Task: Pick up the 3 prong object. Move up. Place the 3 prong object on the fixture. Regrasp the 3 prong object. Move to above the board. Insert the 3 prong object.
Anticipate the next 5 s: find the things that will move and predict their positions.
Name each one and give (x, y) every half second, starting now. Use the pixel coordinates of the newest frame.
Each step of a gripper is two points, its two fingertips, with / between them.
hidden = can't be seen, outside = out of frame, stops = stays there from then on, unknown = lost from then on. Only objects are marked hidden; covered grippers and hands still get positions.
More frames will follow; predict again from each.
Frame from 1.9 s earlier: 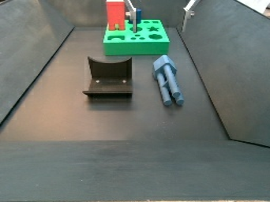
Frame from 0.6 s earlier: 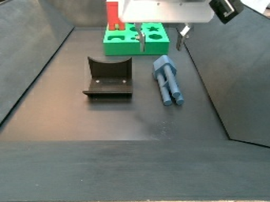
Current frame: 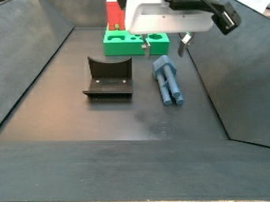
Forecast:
blue three-prong object: (167, 78) (167, 78) (168, 78) (169, 78) (171, 78) (172, 78) (170, 77) (171, 70) (175, 58) (176, 44) (181, 24)
gripper: (149, 58)/(177, 55) (154, 60)/(180, 58) (154, 67)/(180, 65) (155, 69)/(181, 68) (155, 75)/(180, 75) (161, 74)/(172, 74) (160, 72)/(171, 72) (160, 68)/(172, 68) (162, 57)/(174, 57) (163, 45)/(176, 45) (165, 28)/(179, 29)

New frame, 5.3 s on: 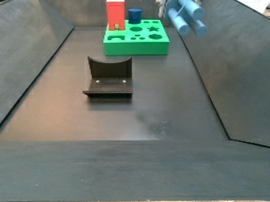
blue three-prong object: (184, 12) (167, 13) (146, 13) (129, 14) (114, 19) (107, 25) (109, 30) (111, 34) (111, 50) (111, 62) (111, 61)
gripper: (167, 17)/(182, 18) (156, 13)/(172, 16) (138, 13)/(155, 15) (121, 13)/(138, 16) (109, 15)/(124, 17) (102, 14)/(117, 15) (103, 12)/(118, 12) (104, 14)/(119, 14) (106, 41)/(119, 41) (106, 47)/(118, 47) (97, 47)/(126, 47)

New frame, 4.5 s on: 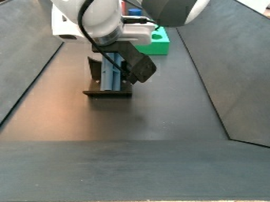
gripper: (106, 47)/(118, 47) (97, 47)/(126, 47) (93, 25)/(125, 26) (89, 2)/(123, 3) outside outside outside outside outside outside (90, 3)/outside

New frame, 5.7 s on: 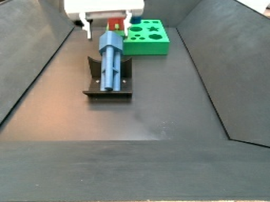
blue three-prong object: (111, 60) (111, 56) (112, 43) (116, 22) (119, 2) hidden hidden hidden hidden hidden hidden
gripper: (94, 39)/(125, 37) (103, 52)/(117, 51) (105, 36)/(120, 35) (107, 13)/(124, 13) outside outside outside outside outside outside outside

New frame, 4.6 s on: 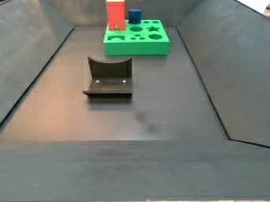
blue three-prong object: hidden (143, 0) (143, 0) (141, 1) (139, 6) (140, 13) (139, 14) (139, 16) (138, 17) (138, 20) (139, 25)
gripper: outside outside outside outside outside outside (136, 1)/(143, 3) (136, 1)/(143, 3) (135, 1)/(141, 4) (135, 3)/(142, 6) (136, 10)/(142, 14)

